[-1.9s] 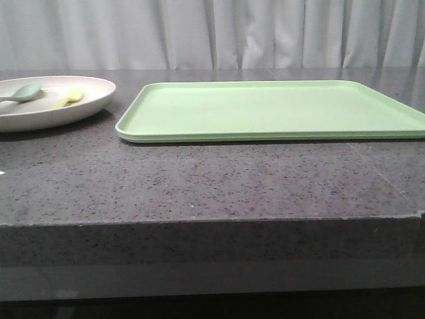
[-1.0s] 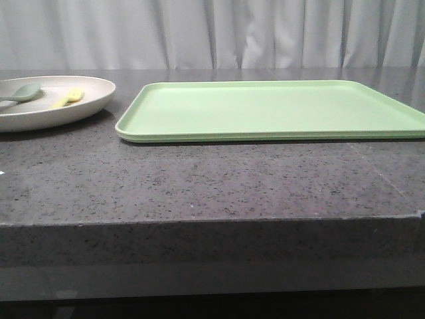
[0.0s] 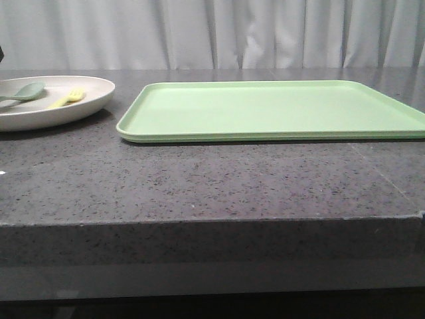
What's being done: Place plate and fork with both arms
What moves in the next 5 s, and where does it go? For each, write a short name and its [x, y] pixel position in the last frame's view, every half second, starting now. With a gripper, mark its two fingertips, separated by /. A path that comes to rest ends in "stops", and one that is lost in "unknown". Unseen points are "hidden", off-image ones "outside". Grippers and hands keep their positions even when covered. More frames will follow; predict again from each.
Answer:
pale pink plate: [42, 102] [44, 98] [47, 94] [60, 83] [89, 64] [118, 44] [217, 37] [266, 53] [265, 79] [262, 88] [263, 92]
yellow fork: [68, 98] [70, 97] [72, 96] [88, 87] [125, 63] [163, 40] [250, 33] [292, 51] [290, 78] [287, 90] [287, 94]
grey-green spoon: [22, 94] [24, 88] [27, 83] [44, 73] [85, 57] [125, 40] [214, 34] [257, 53] [255, 78] [253, 87] [254, 91]
robot's left gripper: outside outside outside outside outside [55, 43]/[56, 42] [145, 39]/[147, 38] [182, 56]/[183, 55] [188, 75]/[189, 74] [184, 82]/[186, 81] [182, 83]/[188, 80]

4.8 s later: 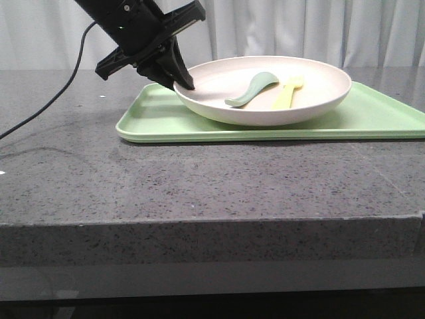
pale pink plate: [263, 90] [262, 94] [261, 98] [260, 102] stops
yellow fork: [288, 93] [287, 96] [287, 100] stops
grey-green spoon: [254, 90] [253, 93] [253, 97] [252, 101] stops
robot's left gripper: [184, 82]/[186, 81] [177, 86]/[193, 77] [165, 89]/[194, 73] [176, 23]/[177, 22] outside outside outside outside stops
robot's right gripper: outside outside outside outside outside outside outside outside outside [289, 33]/[334, 39] [272, 70]/[312, 73]

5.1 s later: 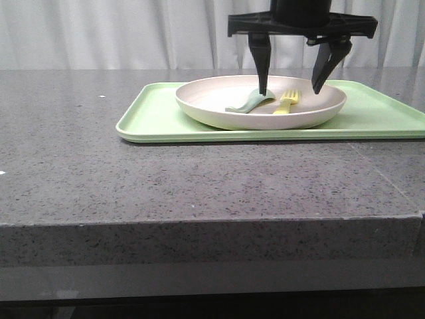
yellow fork: [287, 103] [287, 103] [288, 103] [288, 103] [288, 104] [289, 99] [300, 84] [320, 88] [341, 92] [352, 98] [349, 104]
robot's right gripper: [271, 80]/[312, 82] [270, 97]/[310, 98] [280, 100]/[299, 101] [282, 100]/[296, 101] [283, 100]/[296, 101] [283, 94]/[296, 95] [298, 56]/[311, 57] [359, 10]/[372, 11] [347, 64]/[359, 65] [343, 89]/[355, 89] [335, 88]/[363, 89]

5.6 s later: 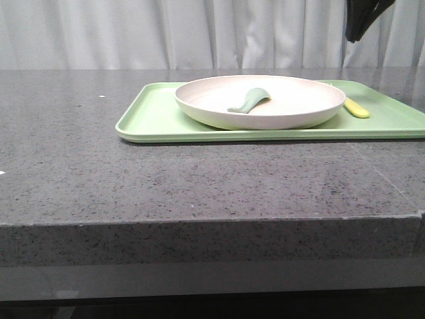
robot's right gripper: [352, 33]/[356, 33] [359, 11]/[359, 11] outside outside outside outside outside stops

